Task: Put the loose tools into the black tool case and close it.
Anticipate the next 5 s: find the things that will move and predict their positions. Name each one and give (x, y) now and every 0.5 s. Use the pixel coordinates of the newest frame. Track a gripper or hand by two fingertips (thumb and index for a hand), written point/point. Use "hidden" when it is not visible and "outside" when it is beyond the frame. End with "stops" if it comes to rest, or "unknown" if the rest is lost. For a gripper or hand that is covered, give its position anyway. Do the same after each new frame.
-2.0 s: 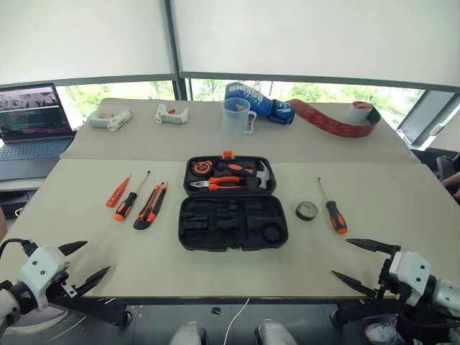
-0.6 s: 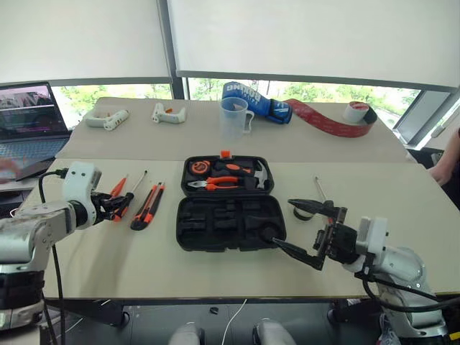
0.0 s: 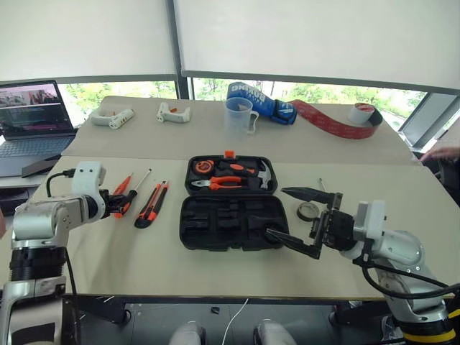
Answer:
small black and orange screwdriver: (130, 198) (124, 198) (135, 199) (138, 199) (132, 199) (134, 198) (133, 198) (132, 199) (131, 199) (165, 179) (212, 194)
left gripper: (133, 197)/(125, 209) (119, 199)/(124, 213) (123, 195)/(119, 205) (134, 198)/(129, 208) (129, 201)/(132, 216) (129, 192)/(129, 206) (130, 191)/(127, 199) (133, 195)/(133, 203) (135, 199)/(139, 207) (171, 176)/(172, 184) (199, 191)/(199, 200)
right gripper: (281, 189)/(266, 230) (281, 187)/(266, 226) (282, 186)/(266, 225) (282, 185)/(266, 224) (282, 183)/(266, 221) (285, 184)/(268, 221) (288, 185)/(270, 221) (288, 183)/(270, 219) (288, 181)/(270, 217) (304, 173)/(284, 209) (317, 170)/(295, 206)
hand on the left: outside outside outside (2, 158)/(9, 154) (3, 157)/(10, 153) (2, 157)/(8, 154) (1, 159)/(7, 156) (1, 162)/(6, 160) (1, 165)/(5, 164) (3, 172)/(13, 164) (2, 166)/(11, 164)
hand on the right: (430, 158)/(420, 160) (432, 162)/(424, 157) (433, 165)/(425, 161) (432, 169)/(424, 164) (431, 173)/(426, 168) (437, 178)/(432, 173) (439, 180)/(433, 175) outside outside outside outside

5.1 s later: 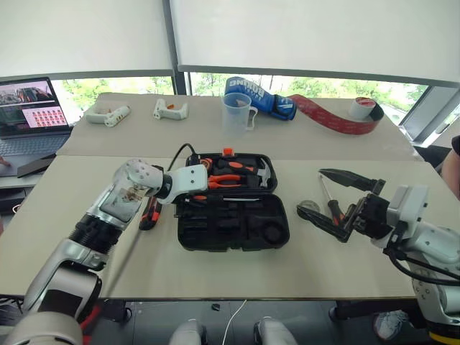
large black and orange screwdriver: (334, 211) (336, 208) (336, 208) (336, 208) (336, 208) (336, 208) (336, 206) (338, 203) (332, 196) (267, 200) (242, 203)
left gripper: (203, 197)/(203, 206) (211, 196)/(210, 205) (214, 196)/(213, 203) (219, 198)/(218, 203) (219, 182)/(223, 194) (215, 177)/(222, 197) (207, 191)/(213, 218) (201, 202)/(207, 235) (196, 202)/(205, 234) (173, 204)/(186, 234) (167, 204)/(181, 232)
right gripper: (318, 170)/(297, 206) (318, 169)/(294, 203) (316, 173)/(293, 207) (315, 178)/(293, 211) (346, 189)/(317, 215) (365, 198)/(335, 217) (353, 200)/(333, 218) (345, 202)/(335, 216) (342, 200)/(335, 208) (282, 199)/(278, 208) (258, 200)/(256, 209)
hand on the left: (1, 165)/(10, 165) (1, 158)/(10, 158) (6, 165)/(14, 158) (11, 172)/(17, 156) (14, 173)/(20, 161) (12, 174)/(20, 163) (10, 175)/(17, 164) (7, 176)/(14, 164) stops

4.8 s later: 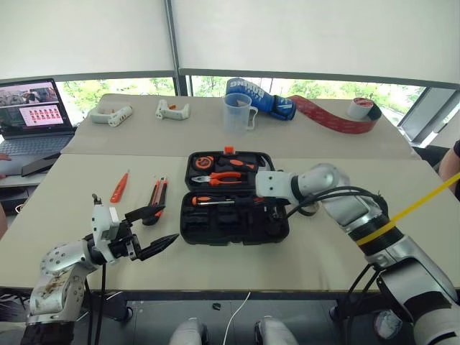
large black and orange screwdriver: (241, 202) (243, 205) (243, 206) (242, 207) (243, 207) (244, 207) (244, 207) (247, 206) (248, 206) (252, 206) (248, 205)
orange voltage tester pen: (120, 188) (118, 188) (118, 188) (116, 189) (115, 190) (119, 188) (116, 187) (119, 184) (128, 179) (156, 166) (208, 211)
left gripper: (165, 206)/(180, 234) (169, 202)/(183, 229) (171, 197)/(186, 224) (166, 203)/(182, 230) (106, 216)/(131, 232) (37, 236)/(73, 237) (97, 199)/(101, 204) (126, 188)/(124, 193) (131, 182)/(129, 190) (152, 167)/(155, 175) (197, 207)/(198, 215)
right gripper: (257, 199)/(255, 208) (260, 202)/(258, 211) (245, 195)/(245, 204) (234, 200)/(235, 206) (264, 195)/(257, 212) (305, 203)/(291, 234) (285, 183)/(270, 216) (275, 168)/(259, 203) (278, 170)/(262, 205) (290, 185)/(276, 218) (310, 199)/(294, 231)
hand on the left: (6, 176)/(11, 159) (3, 177)/(10, 167) (3, 178)/(12, 169) (1, 178)/(10, 172) (1, 177)/(10, 171) (5, 177)/(14, 167) (1, 171)/(10, 166) (3, 170)/(13, 159) (9, 169)/(18, 157) (11, 165)/(20, 155) (6, 170)/(15, 160)

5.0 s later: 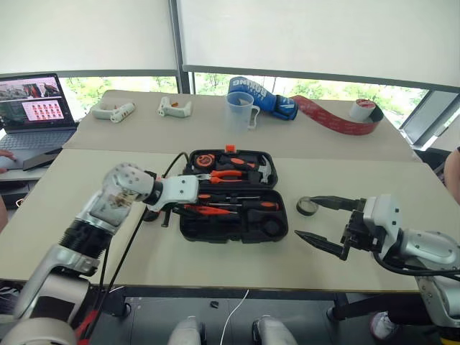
left gripper: (197, 207)/(198, 215) (205, 207)/(208, 216) (205, 206)/(207, 216) (204, 206)/(205, 216) (208, 204)/(208, 210) (217, 196)/(215, 201) (209, 199)/(206, 204) (201, 202)/(198, 207) (168, 203)/(170, 209) (155, 198)/(152, 206) (162, 194)/(154, 204)
right gripper: (310, 199)/(294, 231) (308, 201)/(291, 232) (305, 197)/(289, 228) (300, 195)/(285, 227) (299, 194)/(283, 225) (298, 193)/(281, 224) (298, 192)/(282, 224) (299, 192)/(283, 223) (301, 190)/(284, 221) (295, 183)/(279, 217) (288, 180)/(272, 216)
hand on the left: (6, 170)/(15, 160) (9, 169)/(14, 152) (4, 169)/(11, 156) (2, 170)/(12, 162) (4, 162)/(14, 154) (1, 138)/(7, 134) outside outside outside outside outside

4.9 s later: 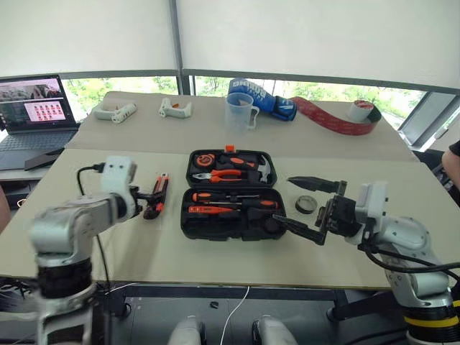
orange and black utility knife: (157, 197) (153, 195) (149, 193) (209, 212) (224, 223) stops
left gripper: (162, 194)/(155, 204) (161, 195)/(153, 204) (160, 197)/(151, 205) (201, 206)/(202, 222) (213, 217)/(213, 231) (232, 198)/(229, 218) (236, 210)/(234, 216) (238, 211)/(236, 217) (243, 215)/(241, 219) (220, 204)/(223, 220) (197, 193)/(204, 220)
right gripper: (287, 179)/(272, 216) (288, 183)/(273, 219) (288, 188)/(273, 223) (320, 196)/(307, 231) (327, 198)/(313, 233) (325, 198)/(309, 232) (321, 199)/(304, 232) (319, 201)/(302, 233) (316, 201)/(299, 233) (322, 199)/(306, 228) (327, 198)/(313, 224)
hand on the left: outside outside outside outside outside outside outside (4, 176)/(10, 185) (10, 206)/(19, 196) (9, 210)/(18, 200) (8, 213)/(17, 204)

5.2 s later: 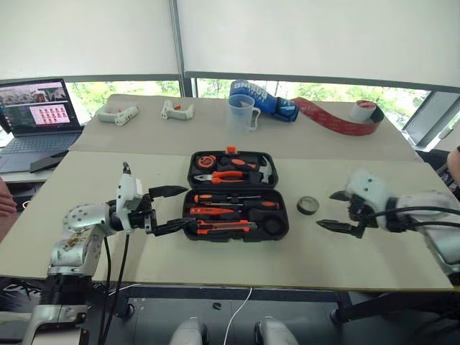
small black and orange screwdriver: (221, 198) (221, 198) (221, 198) (221, 198) (221, 198) (221, 198) (224, 199) (223, 199) (222, 199) (217, 208) (211, 218)
large black and orange screwdriver: (247, 205) (247, 205) (247, 205) (247, 205) (247, 205) (247, 205) (249, 205) (249, 205) (249, 205) (244, 217) (240, 229)
orange voltage tester pen: (211, 212) (211, 212) (211, 212) (211, 212) (211, 212) (211, 212) (214, 213) (214, 213) (213, 213) (207, 224) (199, 233)
orange and black utility knife: (222, 226) (220, 228) (220, 228) (220, 228) (220, 228) (221, 227) (224, 228) (224, 228) (223, 229) (216, 241) (208, 252)
black electrical tape roll: (308, 205) (302, 204) (300, 204) (300, 203) (298, 202) (271, 224) (278, 222) (275, 225) (274, 225) (270, 240) (262, 255)
black tool case: (233, 198) (233, 198) (233, 198) (233, 198) (233, 198) (233, 198) (236, 198) (236, 198) (234, 198) (229, 208) (224, 219)
left gripper: (188, 189)/(196, 220) (194, 195)/(200, 225) (194, 198)/(199, 228) (196, 196)/(201, 227) (195, 197)/(201, 229) (195, 203)/(198, 235) (192, 202)/(196, 233) (171, 187)/(182, 209) (173, 187)/(171, 191) (185, 200)/(182, 205) (170, 211)/(169, 217)
right gripper: (329, 197)/(316, 222) (315, 199)/(305, 222) (316, 200)/(306, 215) (300, 199)/(296, 214) (297, 203)/(295, 209) (272, 226)/(266, 236) (280, 218)/(276, 228) (288, 190)/(286, 208) (282, 190)/(285, 195) (279, 205)/(281, 210) (285, 214)/(285, 218)

